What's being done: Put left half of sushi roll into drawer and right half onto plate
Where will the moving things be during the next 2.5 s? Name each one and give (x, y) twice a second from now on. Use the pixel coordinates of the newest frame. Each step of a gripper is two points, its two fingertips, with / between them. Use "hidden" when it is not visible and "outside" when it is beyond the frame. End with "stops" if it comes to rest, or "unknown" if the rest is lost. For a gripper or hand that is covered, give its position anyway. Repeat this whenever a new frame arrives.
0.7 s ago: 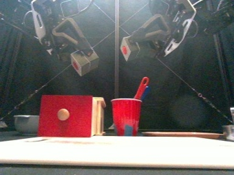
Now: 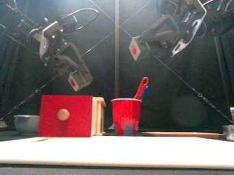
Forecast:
sushi roll half: (139, 48) (143, 56) (147, 64) (153, 76) (165, 104) (175, 126)
left gripper: (87, 76)/(80, 81) (87, 76)/(80, 82) (86, 77)/(81, 83) (86, 77)/(82, 83) (85, 70)/(81, 78) (84, 65)/(80, 74)
right gripper: (139, 40)/(143, 53) (143, 49)/(147, 61) (147, 57)/(151, 68) (152, 70)/(157, 80) (162, 101)/(169, 105) (170, 125)/(179, 125)

